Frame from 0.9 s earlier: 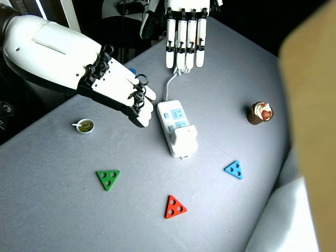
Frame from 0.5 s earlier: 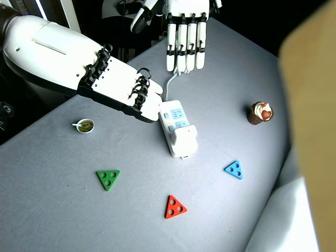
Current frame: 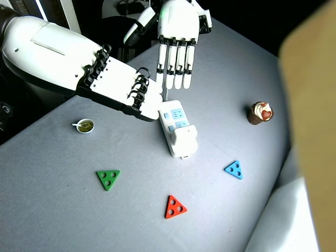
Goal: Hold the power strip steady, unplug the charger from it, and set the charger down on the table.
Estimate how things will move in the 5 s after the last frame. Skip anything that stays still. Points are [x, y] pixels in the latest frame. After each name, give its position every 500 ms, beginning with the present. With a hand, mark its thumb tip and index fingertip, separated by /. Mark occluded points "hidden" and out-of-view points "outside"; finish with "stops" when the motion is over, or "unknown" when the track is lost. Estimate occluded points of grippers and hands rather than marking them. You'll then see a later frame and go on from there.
left robot hand: [99, 96]/[162, 90] [94, 100]/[163, 93] [95, 100]/[160, 94] [96, 100]/[160, 95] [99, 102]/[160, 97] [104, 120]/[161, 136] [129, 127]/[176, 145] [146, 129]/[191, 147] [158, 131]/[205, 149] [167, 133]/[215, 151] [170, 134]/[215, 150]
right robot hand: [125, 44]/[159, 88] [122, 58]/[154, 94] [122, 66]/[154, 104] [125, 72]/[157, 112] [125, 77]/[156, 119] [125, 80]/[153, 120] stops

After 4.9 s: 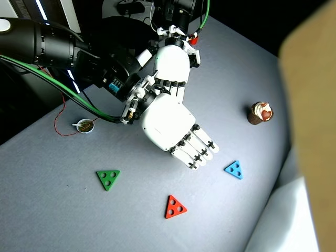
white charger: hidden hidden hidden hidden hidden hidden hidden [168, 125] [152, 136] [153, 134] [151, 130]
left robot hand: [170, 134]/[217, 151] [171, 135]/[207, 148] [172, 136]/[197, 146] [172, 137]/[193, 144] [173, 137]/[193, 143] [172, 136]/[193, 142] [170, 131]/[193, 133] [157, 131]/[178, 125] [142, 139]/[160, 133] [135, 131]/[168, 124] [120, 113]/[166, 103]

